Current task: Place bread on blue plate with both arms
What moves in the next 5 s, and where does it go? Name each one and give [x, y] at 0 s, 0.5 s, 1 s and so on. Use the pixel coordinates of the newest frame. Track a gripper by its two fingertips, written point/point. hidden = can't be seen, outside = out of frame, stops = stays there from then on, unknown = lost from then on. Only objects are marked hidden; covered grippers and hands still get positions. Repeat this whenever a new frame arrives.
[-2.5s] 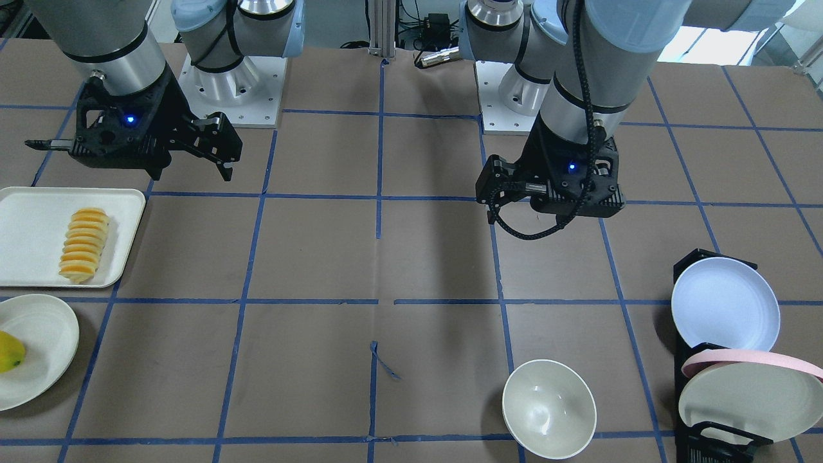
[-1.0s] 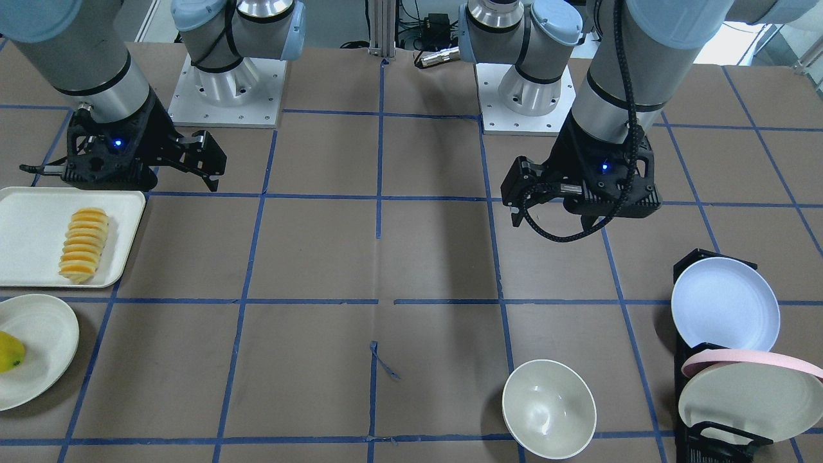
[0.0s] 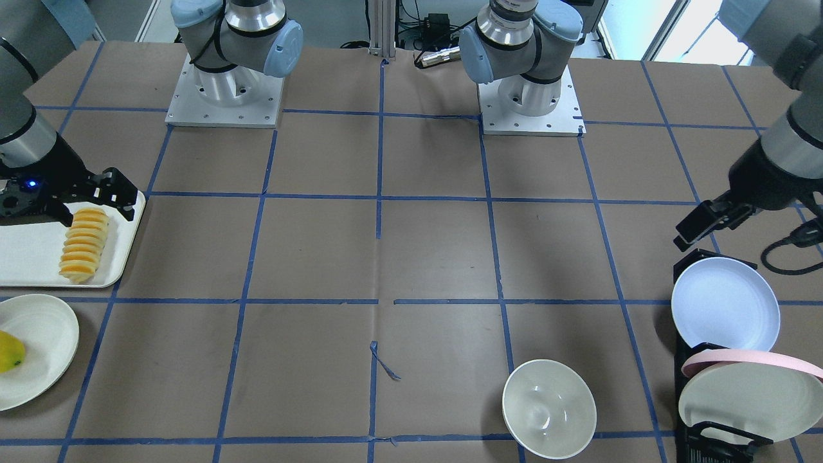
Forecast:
ridged yellow bread: [84, 244] [84, 244] [84, 244] [84, 244] [84, 244] [83, 244] [83, 244] [84, 240] [85, 237] [92, 236] [122, 241]
light blue plate: [725, 305] [725, 305] [725, 305] [725, 305] [724, 306] [725, 304] [708, 298] [627, 285] [546, 272] [464, 271] [388, 300]
robot's left gripper: [722, 226]/[676, 246] [766, 235]/[736, 263] [795, 266]/[768, 293] [776, 269]/[754, 291] [762, 276]/[749, 290] [758, 281]/[758, 281] [761, 265]/[761, 265] [724, 236]/[724, 236] [635, 226]/[635, 226] [510, 251]/[510, 251] [437, 286]/[437, 286]
robot's right gripper: [132, 217]/[75, 222] [112, 222]/[56, 228] [106, 224]/[53, 230] [101, 238]/[51, 242] [104, 244]/[57, 248] [107, 247]/[60, 250] [93, 246]/[71, 248] [56, 233]/[46, 233] [66, 233]/[57, 233] [103, 240]/[94, 241] [126, 245]/[118, 246]

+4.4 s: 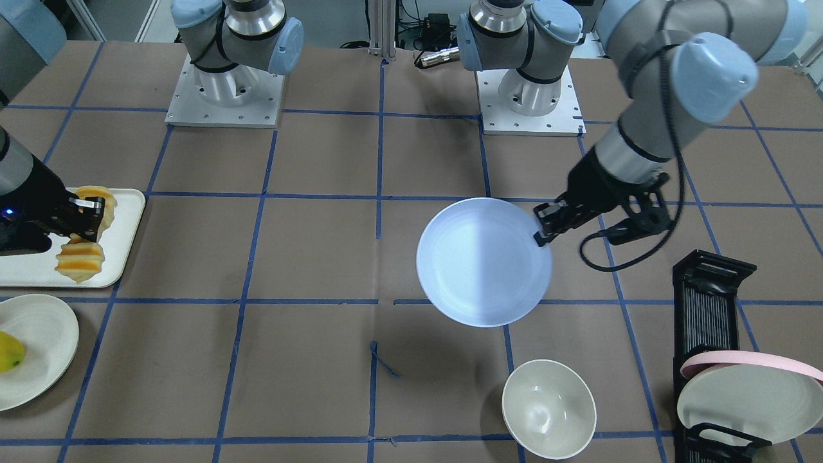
ridged yellow bread: [86, 234] [111, 240] [168, 246] [241, 260] [314, 276] [359, 288] [368, 293] [365, 297] stops
light blue plate: [485, 262] [398, 296] [379, 301] [372, 305] stops
robot's left gripper: [541, 241]/[541, 241] [448, 281]/[448, 281] [425, 292]/[425, 292] [428, 299]/[425, 299] [477, 299]/[436, 299] [513, 244]/[462, 243] [557, 194]/[498, 193] [561, 187]/[501, 187] stops
robot's right gripper: [93, 238]/[85, 239] [120, 244]/[112, 245] [167, 249]/[158, 250] [241, 261]/[233, 262] [315, 279]/[307, 280] [362, 288]/[356, 289] [375, 291]/[359, 291] [391, 296]/[342, 297] [331, 288]/[270, 286] [245, 214]/[177, 212] [214, 165]/[145, 161]

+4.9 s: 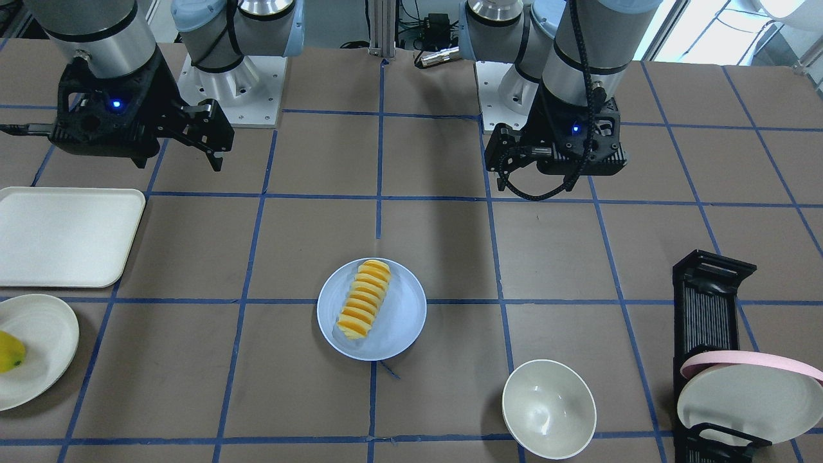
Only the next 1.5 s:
robot's right gripper: [218, 166]/[149, 163] [210, 169]/[140, 166] [211, 181]/[141, 179] [214, 182]/[143, 179]

